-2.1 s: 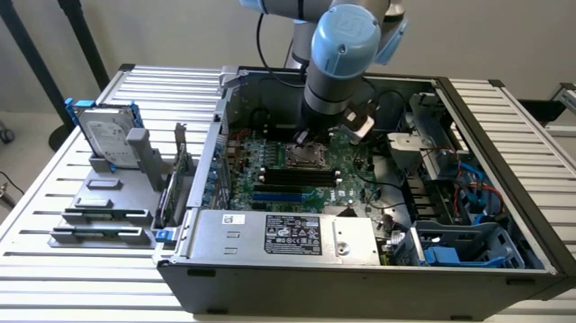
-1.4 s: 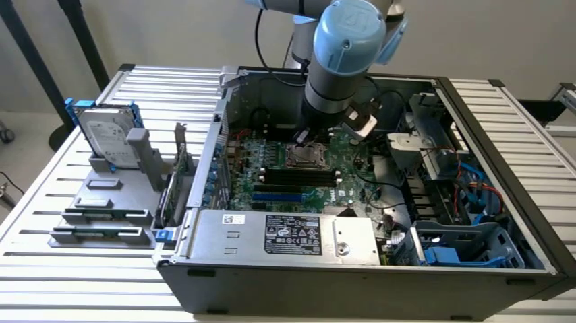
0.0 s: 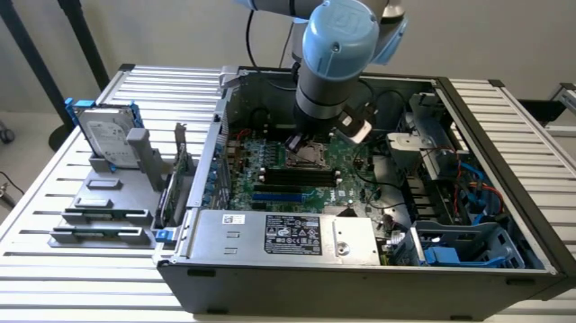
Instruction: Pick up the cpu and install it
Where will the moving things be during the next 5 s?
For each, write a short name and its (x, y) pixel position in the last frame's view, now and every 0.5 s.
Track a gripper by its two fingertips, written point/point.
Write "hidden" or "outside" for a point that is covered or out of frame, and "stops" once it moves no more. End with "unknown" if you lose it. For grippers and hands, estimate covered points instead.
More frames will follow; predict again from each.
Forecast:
gripper: (307, 145)/(307, 145) (305, 146)/(305, 146) (303, 146)/(303, 146) (302, 146)/(302, 146) (302, 144)/(302, 144) (302, 143)/(303, 143) (302, 146)/(302, 145) (298, 149)/(298, 149) (290, 152)/(290, 152) stops

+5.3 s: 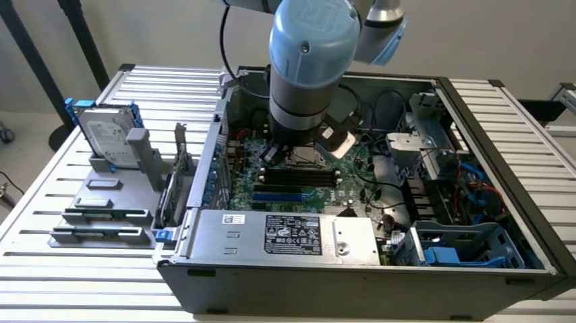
gripper: (289, 155)/(289, 155) (288, 157)/(289, 157) (287, 160)/(287, 160) (283, 162)/(283, 162) stops

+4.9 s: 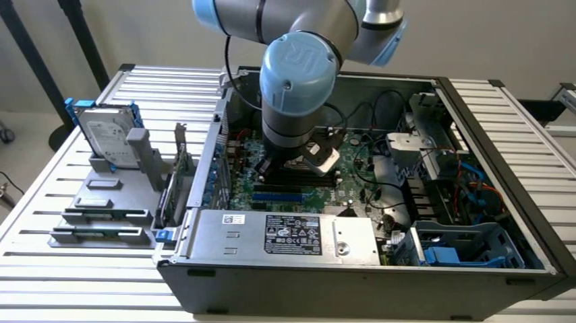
gripper: (282, 166)/(282, 166) (282, 168)/(282, 167) (282, 167)/(282, 167) (281, 162)/(282, 162) (280, 155)/(280, 155) (279, 150)/(279, 150) (278, 149)/(278, 149) (276, 148)/(276, 148) (275, 147)/(275, 147) stops

